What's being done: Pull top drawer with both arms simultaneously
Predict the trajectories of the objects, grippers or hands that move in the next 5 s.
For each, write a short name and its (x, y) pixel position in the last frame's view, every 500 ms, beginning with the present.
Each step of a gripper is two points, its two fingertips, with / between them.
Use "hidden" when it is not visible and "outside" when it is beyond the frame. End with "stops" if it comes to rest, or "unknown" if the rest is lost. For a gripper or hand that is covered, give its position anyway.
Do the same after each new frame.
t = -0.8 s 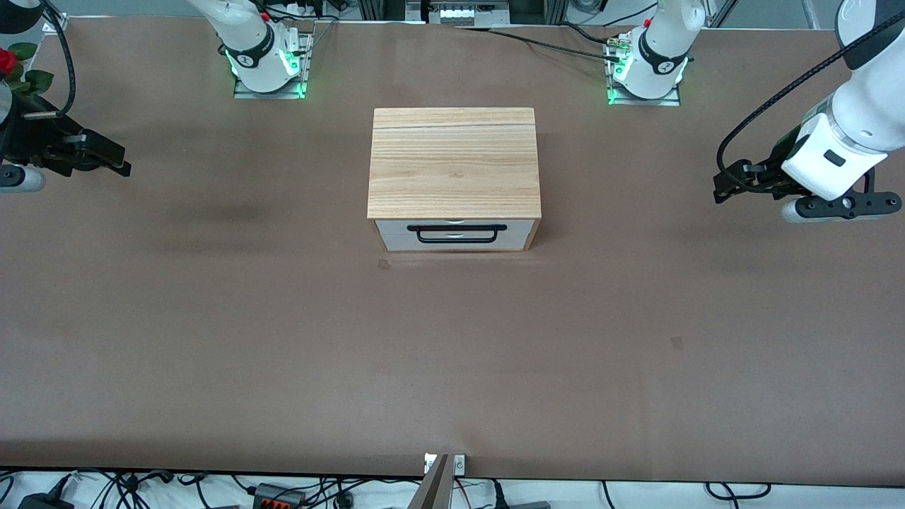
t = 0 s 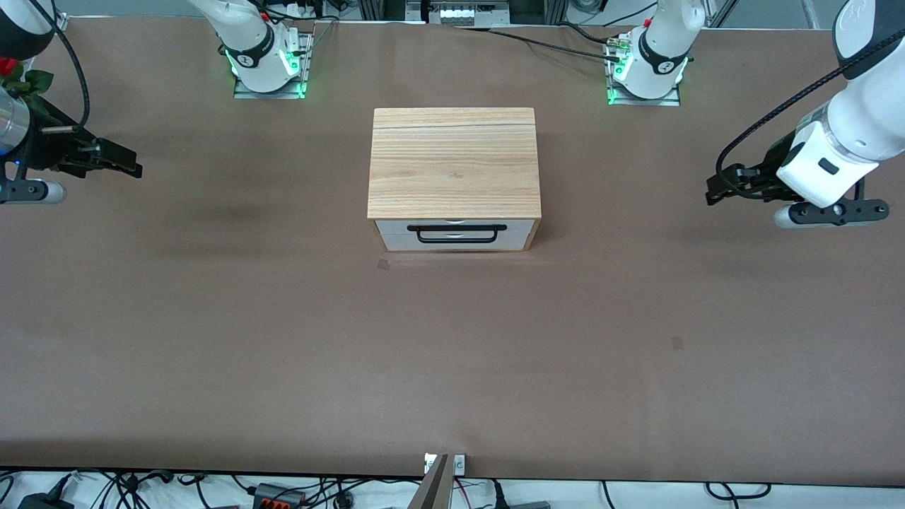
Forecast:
white-fronted wooden drawer with black handle: (455, 178) (455, 178) (455, 178) (455, 178) (455, 178) (455, 178) (455, 178) (455, 178) (455, 185) (455, 196) (456, 206)
robot's left gripper: (709, 200)/(760, 198) (641, 233)/(679, 232) (573, 252)/(597, 257) (531, 257)/(541, 270) (496, 237)/(505, 253) (489, 233)/(495, 245) (480, 231)/(483, 238) (481, 233)/(482, 236) (481, 234)/(482, 237) (483, 245)/(484, 248) (484, 265)/(485, 268)
robot's right gripper: (86, 173)/(137, 172) (173, 191)/(214, 184) (285, 214)/(308, 204) (366, 241)/(375, 225) (416, 243)/(420, 227) (423, 241)/(425, 234) (424, 239)/(425, 236) (424, 239)/(425, 236) (424, 240)/(425, 236) (426, 252)/(426, 249) (426, 272)/(426, 269)

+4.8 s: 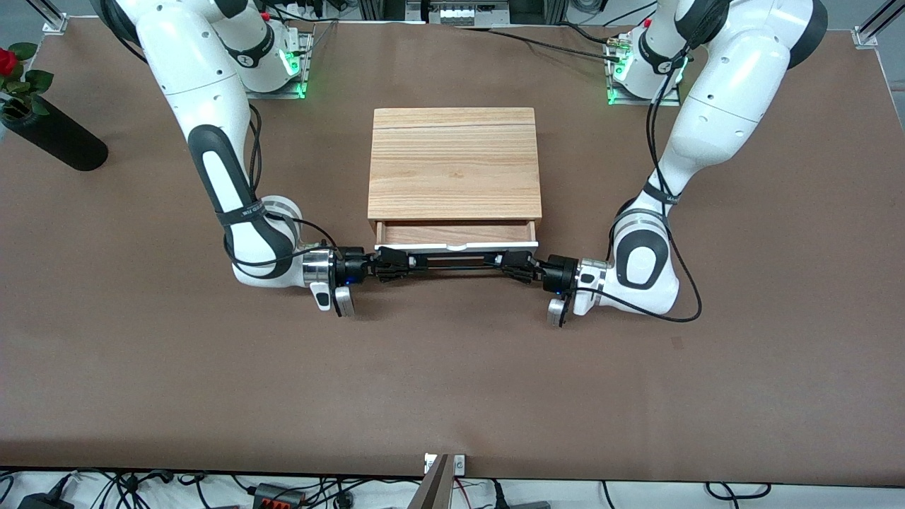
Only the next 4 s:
robot's left gripper: (483, 260)/(484, 263) (484, 268)/(485, 271) (499, 280)/(502, 287) (516, 293)/(523, 307) (560, 300)/(582, 318) (644, 263)/(682, 279) (714, 239)/(767, 243) (724, 216)/(780, 218) (720, 196)/(774, 194)
robot's right gripper: (426, 266)/(426, 263) (425, 276)/(425, 273) (409, 289)/(410, 277) (398, 286)/(403, 271) (324, 277)/(345, 259) (205, 226)/(246, 208) (110, 181)/(164, 171) (92, 181)/(145, 181) (82, 181)/(137, 181)

